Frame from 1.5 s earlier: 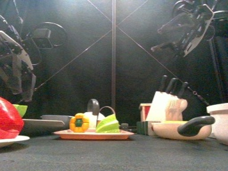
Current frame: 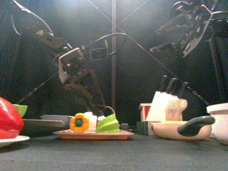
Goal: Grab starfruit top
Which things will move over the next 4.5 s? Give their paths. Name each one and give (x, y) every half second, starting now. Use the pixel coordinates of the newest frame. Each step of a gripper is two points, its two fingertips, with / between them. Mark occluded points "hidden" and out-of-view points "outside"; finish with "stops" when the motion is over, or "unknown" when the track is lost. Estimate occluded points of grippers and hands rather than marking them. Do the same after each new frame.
green starfruit piece: (109, 125) (110, 125) (110, 125) (110, 125) (114, 125) (120, 124) (122, 124) (119, 125) stops
orange square plate: (94, 135) (94, 135) (94, 135) (94, 135) (96, 135) (99, 135) stops
left gripper: (101, 115)/(91, 112) (109, 124)/(98, 120) (110, 130)/(100, 125) (110, 131)/(101, 127) (109, 132)/(103, 128) (109, 132)/(105, 130) (110, 130)/(106, 129) (117, 120)/(110, 121) (122, 125)/(114, 122) (123, 130)/(115, 125)

